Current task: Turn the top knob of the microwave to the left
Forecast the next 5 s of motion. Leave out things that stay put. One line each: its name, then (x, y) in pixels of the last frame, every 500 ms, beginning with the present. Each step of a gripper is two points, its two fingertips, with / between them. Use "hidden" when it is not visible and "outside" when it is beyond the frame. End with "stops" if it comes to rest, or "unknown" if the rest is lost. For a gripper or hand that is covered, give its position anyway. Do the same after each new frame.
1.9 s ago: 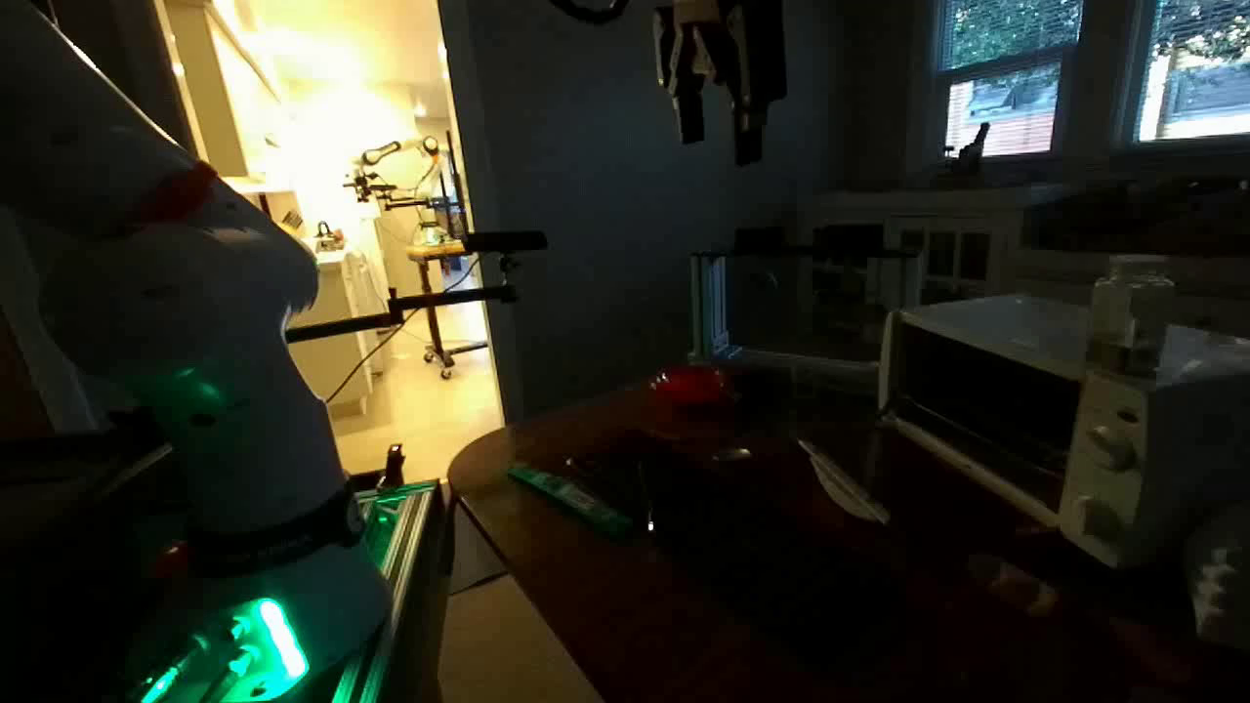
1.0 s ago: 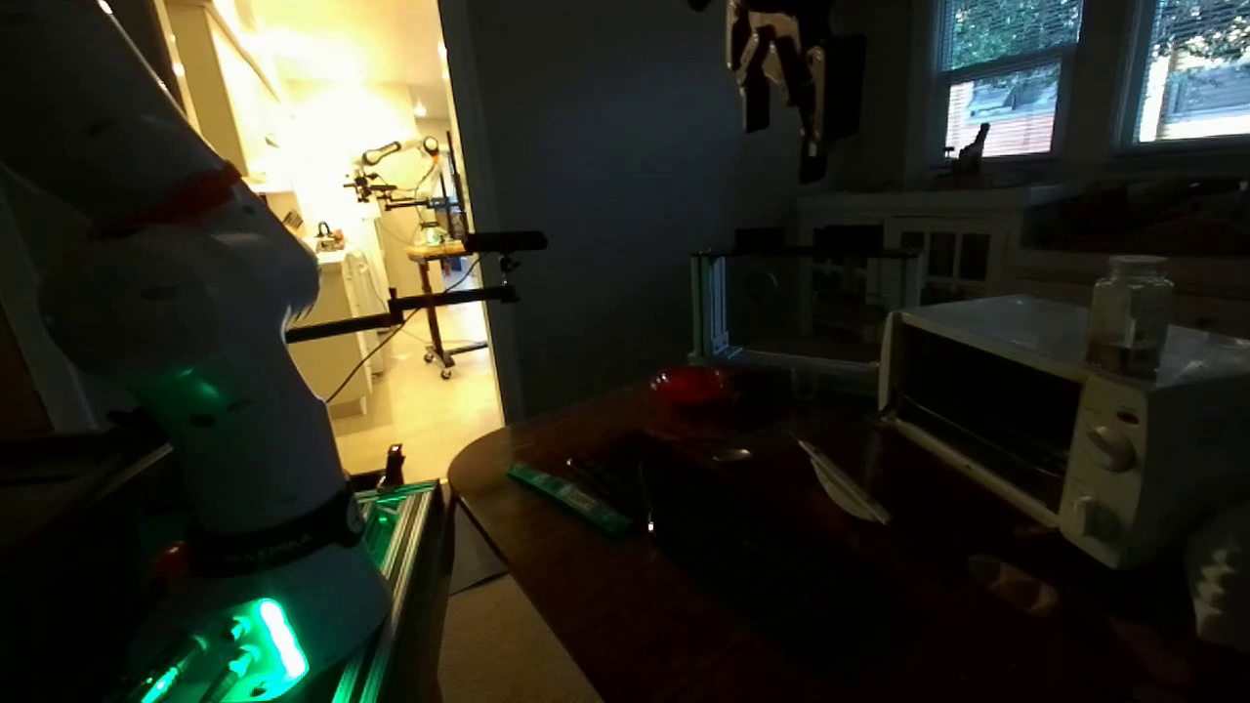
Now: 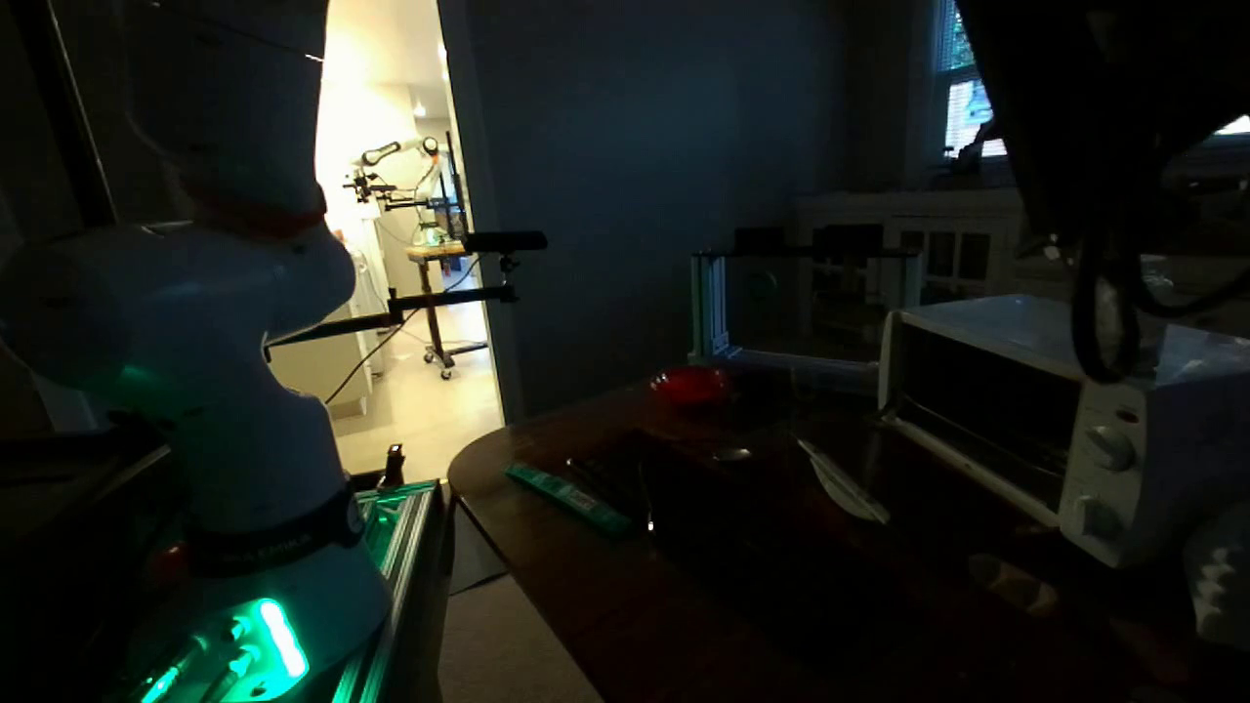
black two-finger gripper: (1055, 211)/(1103, 269) (1154, 294)/(1222, 358) (1178, 305)/(1242, 371) outside outside outside outside (1139, 449)/(1225, 504) (1132, 449)/(1215, 507) (1125, 446)/(1204, 499) (1122, 443)/(1198, 494)

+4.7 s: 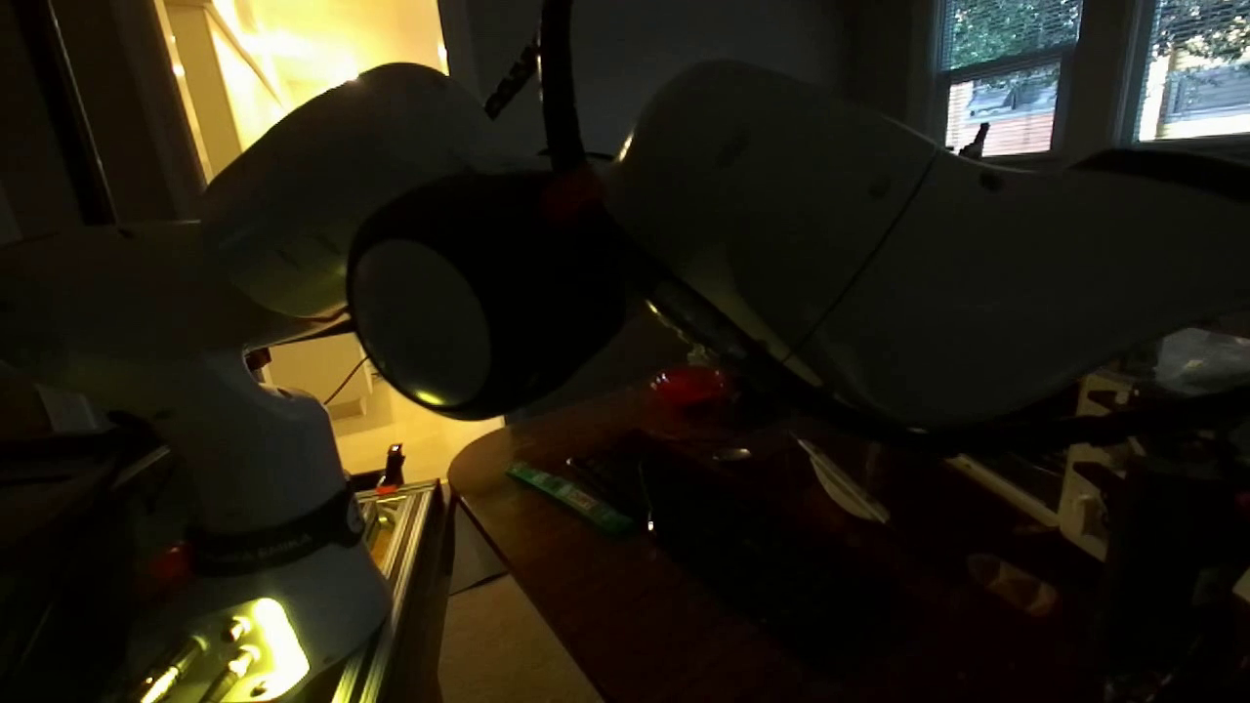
black two-finger gripper: (1121, 445)/(1199, 496) (1122, 441)/(1197, 492) (1123, 436)/(1196, 489) (1122, 433)/(1197, 482) (1121, 430)/(1199, 475) (1115, 431)/(1188, 471) (1107, 433)/(1172, 465) (1104, 437)/(1152, 460) (1098, 432)/(1140, 454) (1090, 426)/(1130, 447) (1067, 420)/(1107, 441)

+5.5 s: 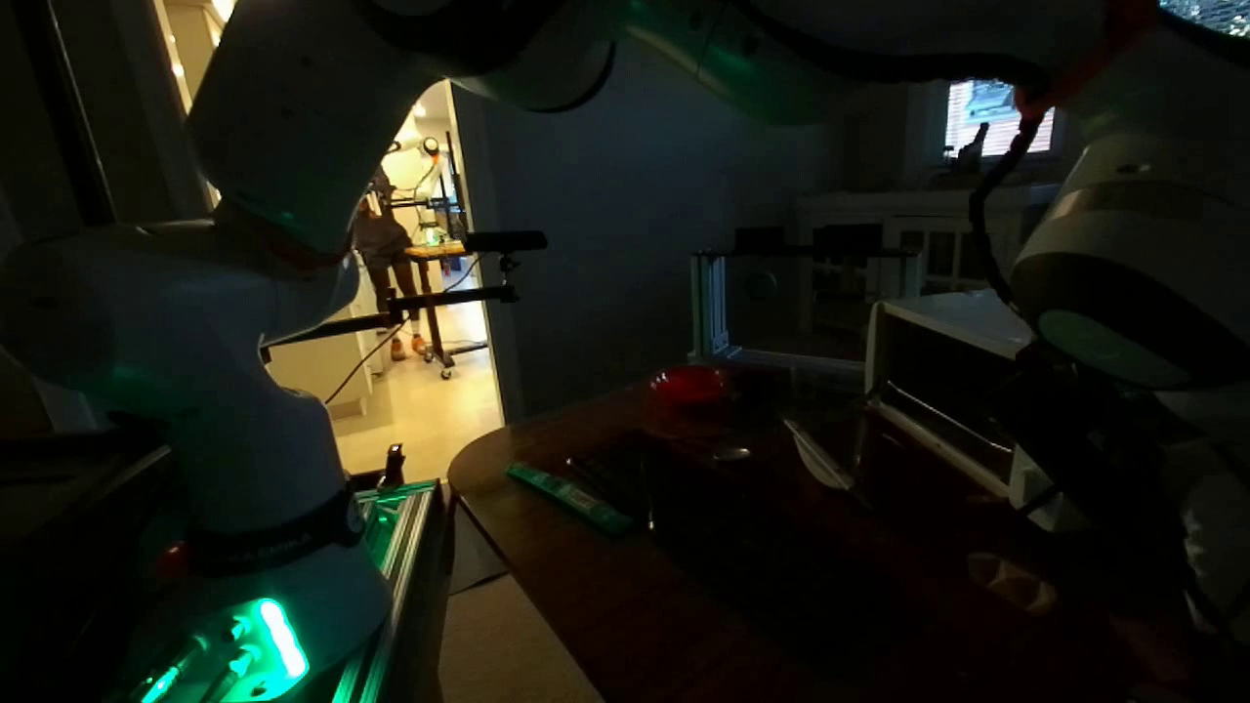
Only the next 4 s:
black two-finger gripper: (1033, 414)/(1074, 435) (1002, 407)/(1071, 432) (974, 385)/(1065, 415) (951, 359)/(1044, 388) (929, 332)/(1020, 358) (907, 304)/(995, 328) (885, 292)/(966, 313) (863, 283)/(936, 302) (844, 275)/(910, 293)

